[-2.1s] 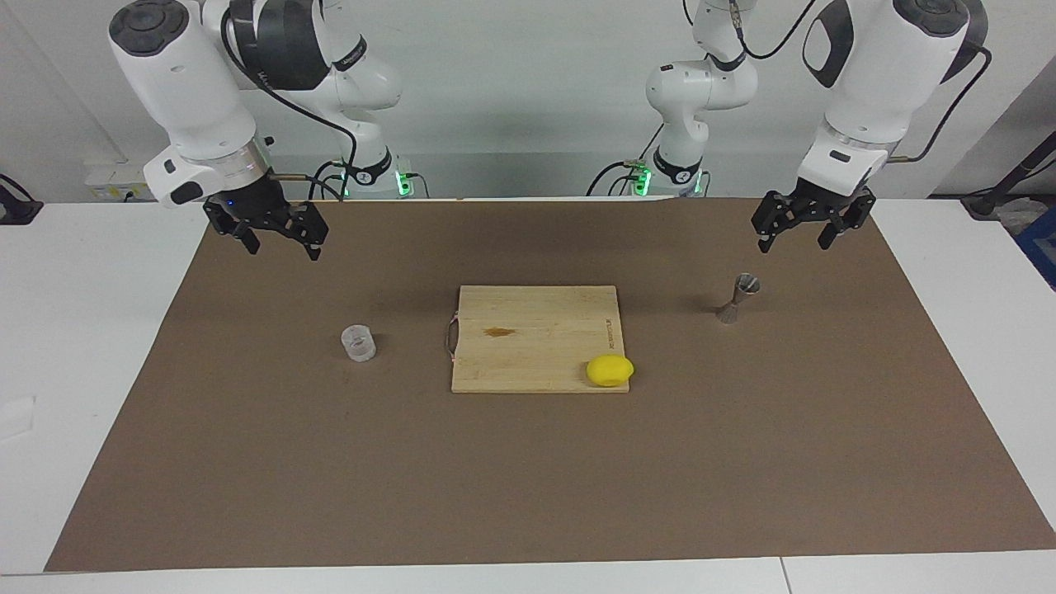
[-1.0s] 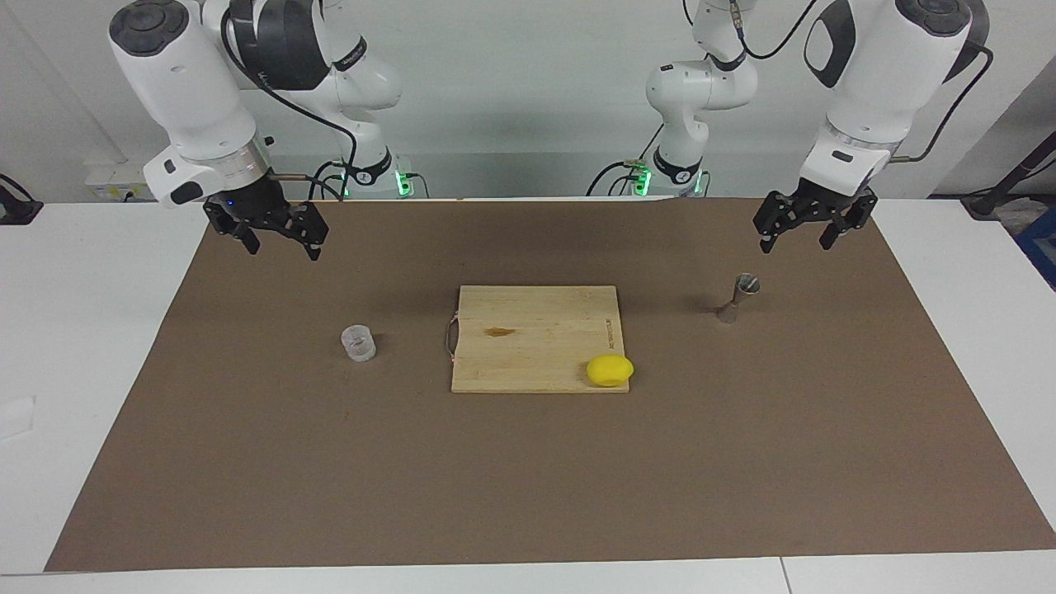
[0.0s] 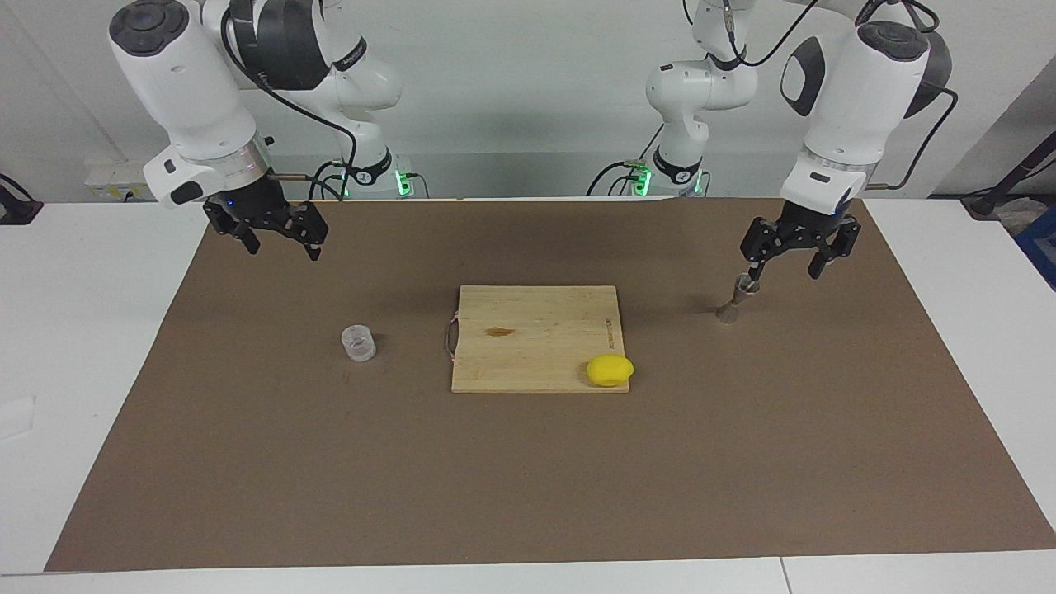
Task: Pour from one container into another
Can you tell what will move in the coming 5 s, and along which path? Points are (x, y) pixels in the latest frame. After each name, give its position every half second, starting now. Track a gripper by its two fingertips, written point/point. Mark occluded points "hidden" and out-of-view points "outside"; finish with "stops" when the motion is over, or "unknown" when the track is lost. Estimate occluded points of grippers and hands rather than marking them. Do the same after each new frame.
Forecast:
robot's left gripper: (758, 276)/(813, 273) (761, 290)/(815, 287) (772, 290)/(825, 285) (745, 270)/(796, 265) (717, 266)/(765, 266) (761, 265)/(803, 287) (765, 274)/(799, 312) (773, 284)/(797, 325) (774, 276)/(792, 314) (759, 273)/(772, 310) (736, 270)/(748, 306)

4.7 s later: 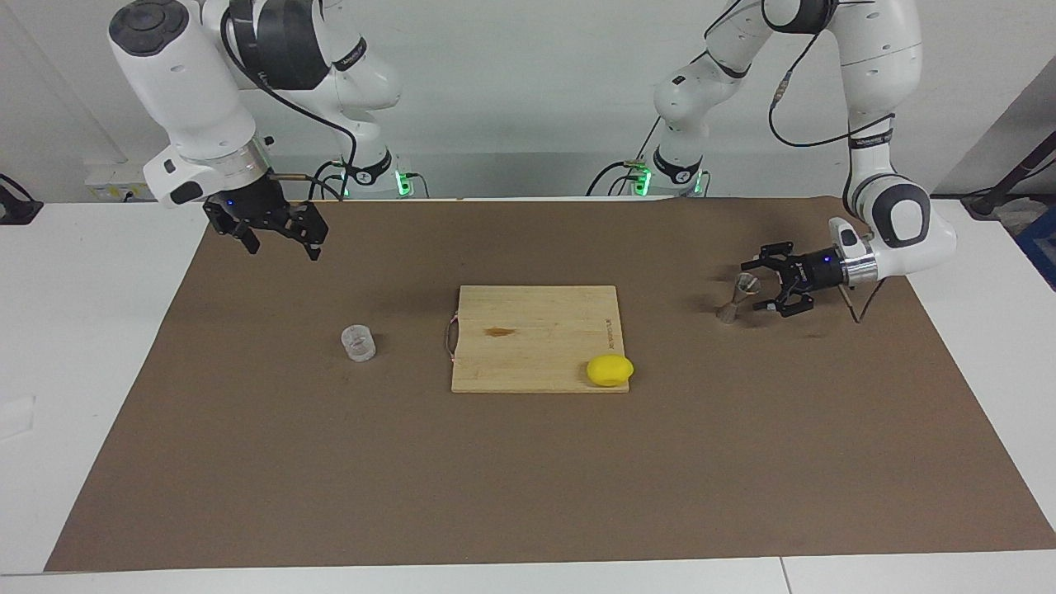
metal jigger: (738, 299) (738, 299) (738, 299) (738, 299) (738, 299) (738, 299) (739, 299) (711, 296) (666, 294) (611, 298) (562, 305)
robot's left gripper: (743, 270)/(755, 307) (734, 268)/(747, 305) (734, 267)/(749, 305) (737, 267)/(753, 305) (737, 269)/(753, 304) (736, 275)/(747, 300) (738, 277)/(747, 298) (725, 273)/(732, 295) (670, 268)/(673, 291) (611, 276)/(614, 299) (558, 285)/(564, 309)

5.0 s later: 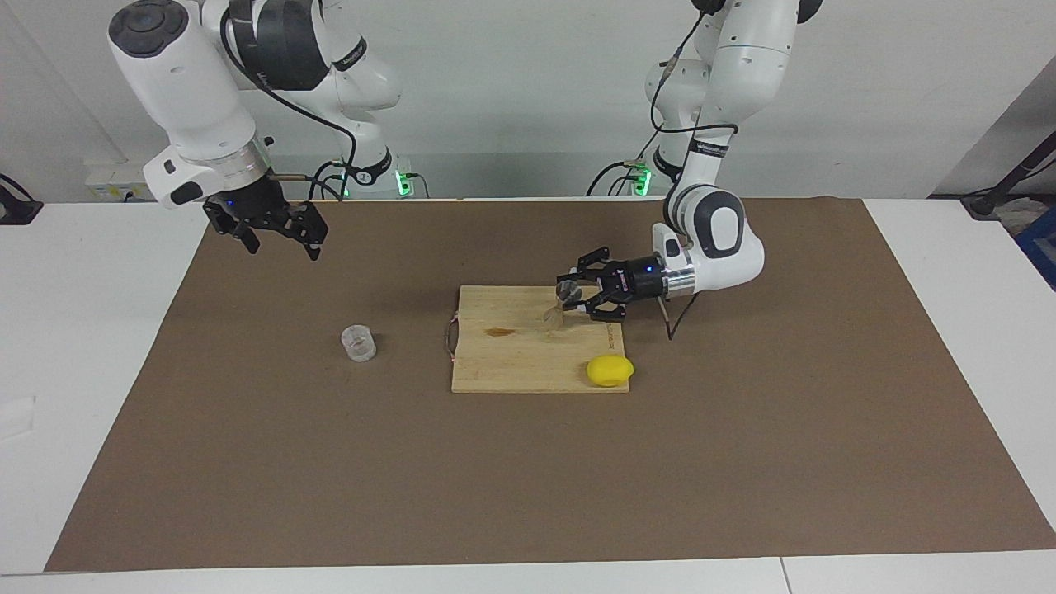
metal jigger: (563, 305) (539, 310) (529, 313) stops
robot's left gripper: (559, 285)/(565, 308) (518, 287)/(526, 310) (518, 292)/(526, 315) (520, 284)/(535, 322) (534, 289)/(552, 328) (583, 288)/(604, 327) (633, 279)/(652, 318) (656, 278)/(673, 317) (684, 283)/(701, 321) (745, 285)/(764, 325) (764, 283)/(786, 324)
robot's right gripper: (258, 249)/(314, 255) (258, 249)/(314, 255) (266, 244)/(318, 258) (290, 239)/(323, 270) (307, 261)/(310, 303) (321, 297)/(318, 341) (350, 288)/(353, 332) (349, 269)/(352, 313) (347, 271)/(349, 315) (324, 291)/(319, 335) (311, 316)/(309, 358)

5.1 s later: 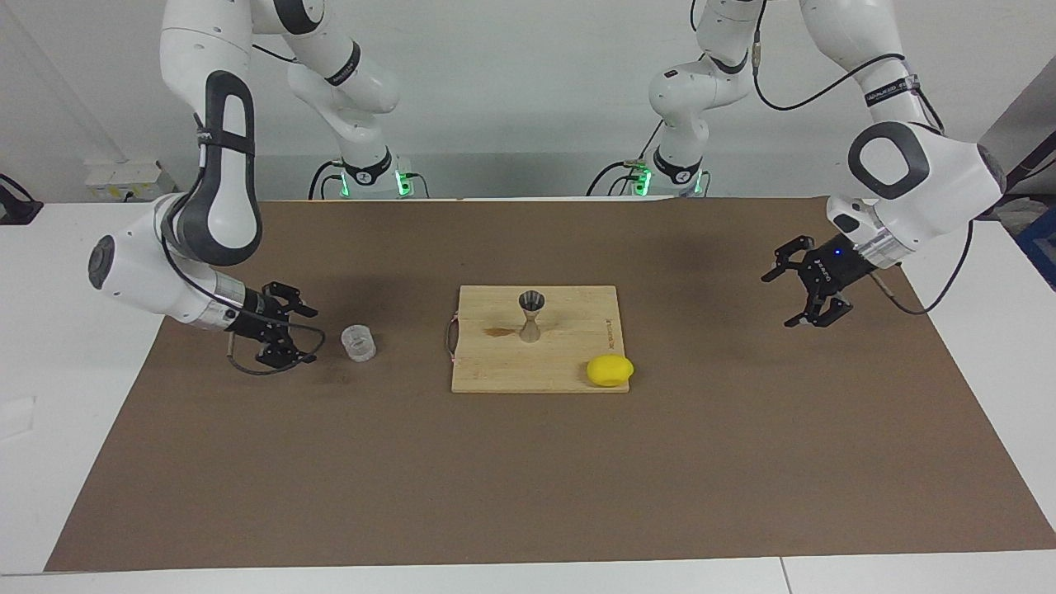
small clear cup: (358, 343) (358, 343) (358, 343) (356, 343) (399, 332) (439, 325) (489, 316) (503, 307) (502, 305) stops
robot's left gripper: (767, 283)/(790, 324) (784, 283)/(821, 323) (785, 286)/(827, 320) (804, 289)/(855, 313) (774, 268)/(827, 285) (738, 252)/(792, 265) (743, 249)/(799, 257) (762, 230)/(815, 229) (745, 230)/(796, 225) stops
robot's right gripper: (314, 317)/(313, 358) (335, 326)/(335, 365) (352, 326)/(353, 364) (356, 334)/(358, 354) (400, 322)/(402, 344) (438, 314)/(440, 336) (491, 303)/(496, 322) (503, 296)/(512, 314) stops

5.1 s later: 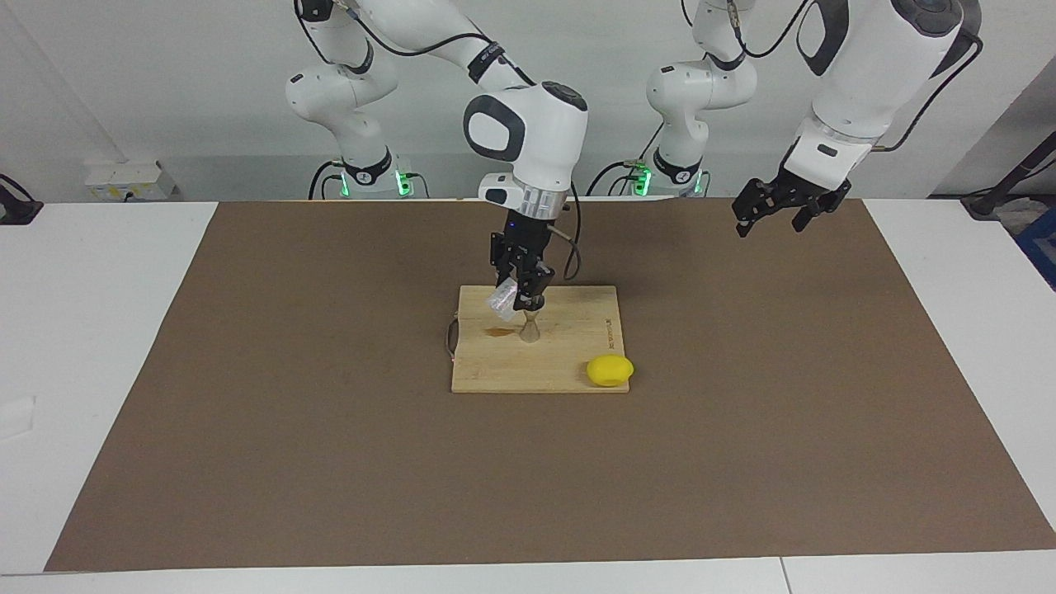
small clear cup: (507, 299) (508, 297) (508, 297) (509, 296) (506, 296) (499, 299) (473, 310) (420, 328) (377, 336) (358, 337) (353, 337)
robot's right gripper: (501, 293)/(517, 308) (502, 292)/(518, 306) (502, 292)/(518, 306) (502, 291)/(518, 305) (508, 287)/(522, 302) (498, 291)/(511, 307) (481, 298)/(491, 317) (420, 319)/(426, 339) (366, 327)/(369, 346) (360, 327)/(362, 346) (350, 317)/(354, 348)

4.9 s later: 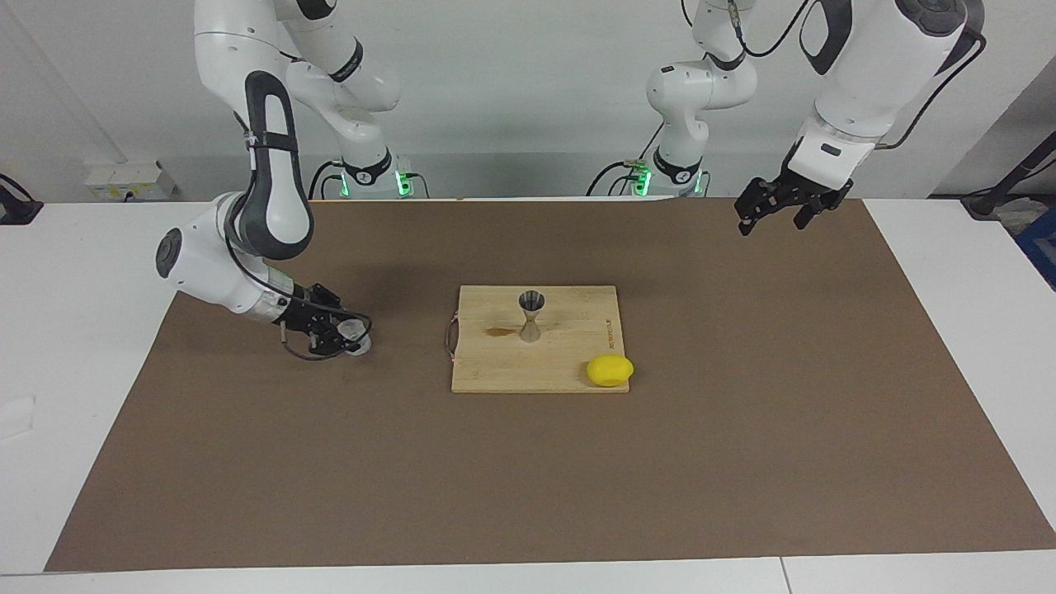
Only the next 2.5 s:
robot's right gripper: (354, 323)/(357, 348) (327, 296)/(334, 330) (296, 280)/(327, 301) (292, 262)/(341, 272) (272, 248)/(328, 256) (272, 241)/(329, 249)

